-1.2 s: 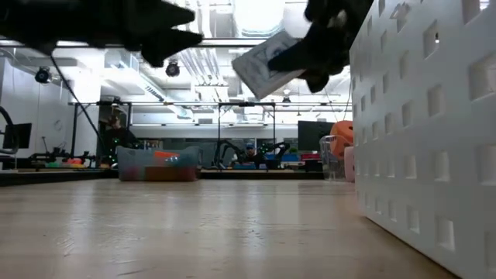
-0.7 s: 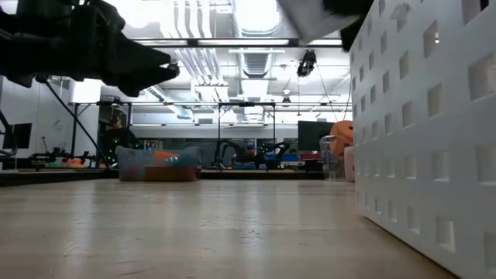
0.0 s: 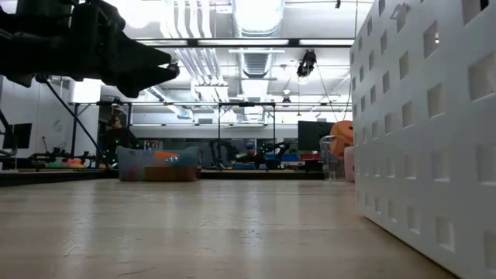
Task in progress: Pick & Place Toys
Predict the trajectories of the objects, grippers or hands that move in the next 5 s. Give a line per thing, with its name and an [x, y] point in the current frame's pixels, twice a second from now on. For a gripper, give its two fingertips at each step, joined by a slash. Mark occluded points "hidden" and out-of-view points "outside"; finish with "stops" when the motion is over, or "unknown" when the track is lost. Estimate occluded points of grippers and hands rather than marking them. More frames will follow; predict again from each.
robot's left gripper: [177, 74]/[171, 59] [177, 76]/[171, 62] [177, 76]/[171, 61] [177, 76]/[171, 61] [175, 89]/[172, 73] [144, 36]/[115, 10] [125, 65]/[100, 44] [133, 74]/[116, 55] stops
robot's right gripper: outside outside outside outside outside outside outside outside/[432, 29] [458, 45]/[410, 67] [448, 58]/[406, 76] [448, 56]/[406, 74]

